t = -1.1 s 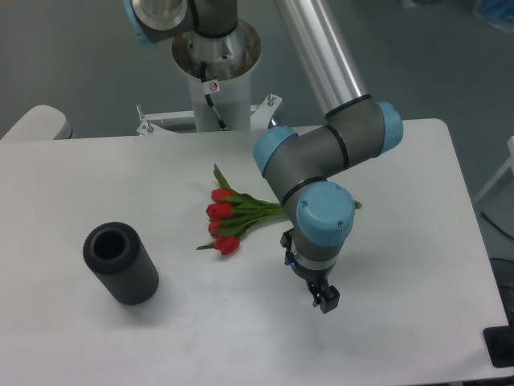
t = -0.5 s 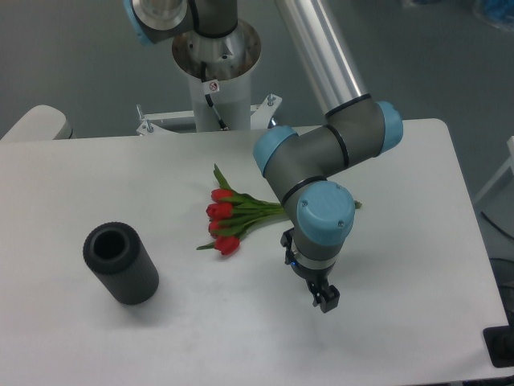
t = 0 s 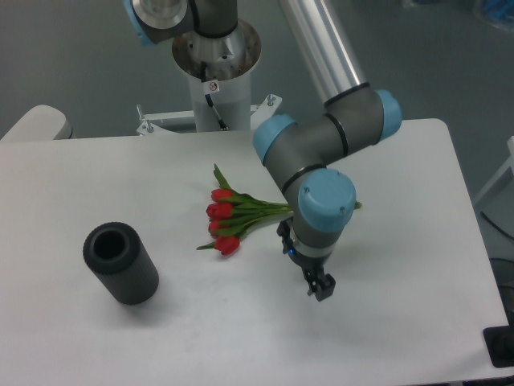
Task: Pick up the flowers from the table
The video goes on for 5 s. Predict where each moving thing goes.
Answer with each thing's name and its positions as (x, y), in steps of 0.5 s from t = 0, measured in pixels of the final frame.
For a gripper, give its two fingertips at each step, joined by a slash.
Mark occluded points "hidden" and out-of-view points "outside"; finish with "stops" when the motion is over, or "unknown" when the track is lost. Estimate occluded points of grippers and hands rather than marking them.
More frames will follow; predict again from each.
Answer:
bouquet of red tulips: (255, 214) (255, 214) (255, 214) (255, 214) (258, 216) (263, 221) (273, 232) (282, 262) (286, 289) (285, 300) (284, 300)
gripper: (312, 291)/(289, 253) (289, 259)/(275, 221) (282, 242)/(274, 204) (276, 230)/(269, 194) (272, 220)/(271, 209) (281, 224)/(279, 216) (293, 231)/(291, 226) (299, 258)/(297, 254) (308, 282)/(305, 278) (305, 289)/(301, 284) (304, 288)/(300, 283)

